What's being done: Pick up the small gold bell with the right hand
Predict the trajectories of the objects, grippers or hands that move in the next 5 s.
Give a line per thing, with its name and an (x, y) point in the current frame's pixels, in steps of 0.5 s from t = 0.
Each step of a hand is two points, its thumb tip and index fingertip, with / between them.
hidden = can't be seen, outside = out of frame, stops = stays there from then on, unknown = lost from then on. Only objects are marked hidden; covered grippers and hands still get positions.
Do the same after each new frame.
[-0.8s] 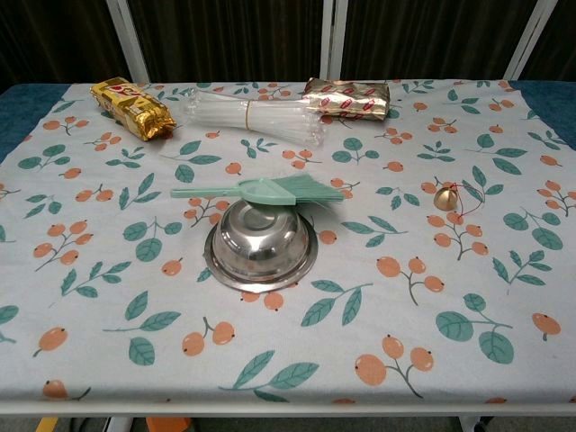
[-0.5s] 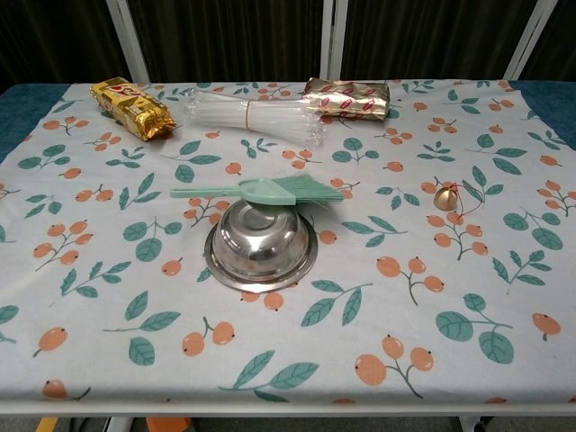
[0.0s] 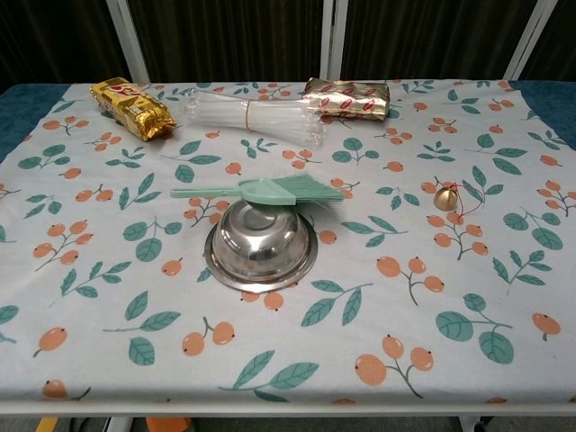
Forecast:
small gold bell with red string: (445, 199) (445, 199) (445, 199) (445, 199) (445, 199) (445, 199) (445, 199) (445, 199) (445, 198) (442, 193) (438, 147)
five-fingered robot hand: outside outside (515, 195)/(454, 108) (472, 198)/(418, 131) (462, 197)/(420, 156) (458, 195)/(430, 171) (455, 193)/(437, 179) (453, 191)/(443, 182) (451, 189)/(446, 184) (449, 184)/(446, 179) (449, 137)/(445, 133)

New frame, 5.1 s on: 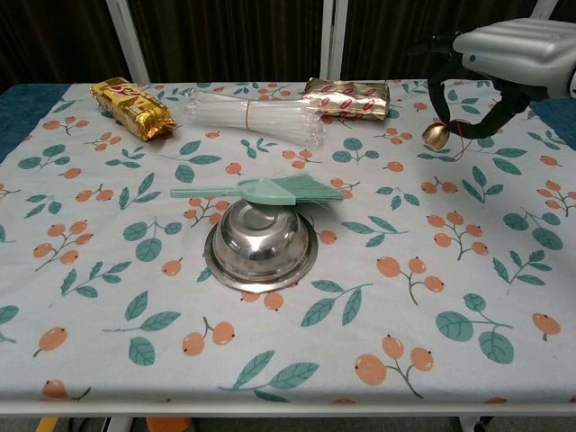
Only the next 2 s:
small gold bell with red string: (436, 136) (455, 135) (439, 158) (422, 182) (415, 188)
five-fingered robot hand: (449, 126)/(445, 121) (468, 126)/(464, 121) (450, 149)/(446, 145) (431, 173)/(427, 169) (435, 186)/(391, 133)

